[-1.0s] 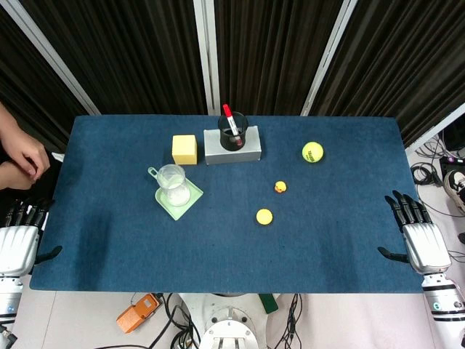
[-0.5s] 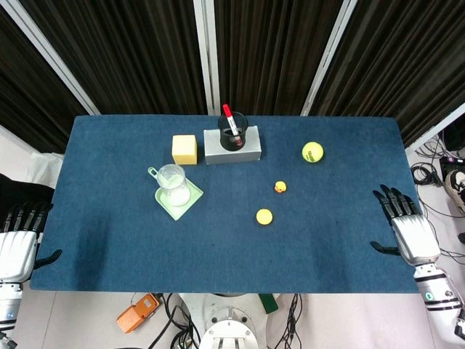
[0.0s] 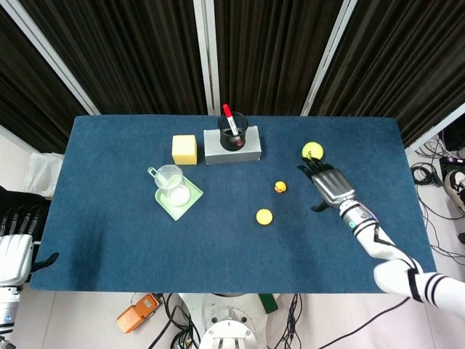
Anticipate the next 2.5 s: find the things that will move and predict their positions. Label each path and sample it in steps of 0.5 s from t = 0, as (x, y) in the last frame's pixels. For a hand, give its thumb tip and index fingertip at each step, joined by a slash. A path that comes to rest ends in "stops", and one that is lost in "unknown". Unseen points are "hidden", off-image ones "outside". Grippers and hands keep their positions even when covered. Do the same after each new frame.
small yellow rubber duck: (280, 187) (280, 187) (280, 187) (277, 187) (267, 210) (263, 215)
left robot hand: (58, 254)/(45, 207) (54, 255)/(41, 209) (52, 257)/(39, 211) stops
right robot hand: (312, 209)/(298, 167) (286, 198)/(280, 175) (283, 193)/(279, 180) (280, 193)/(275, 180) (271, 216)/(263, 202) (268, 220)/(258, 207)

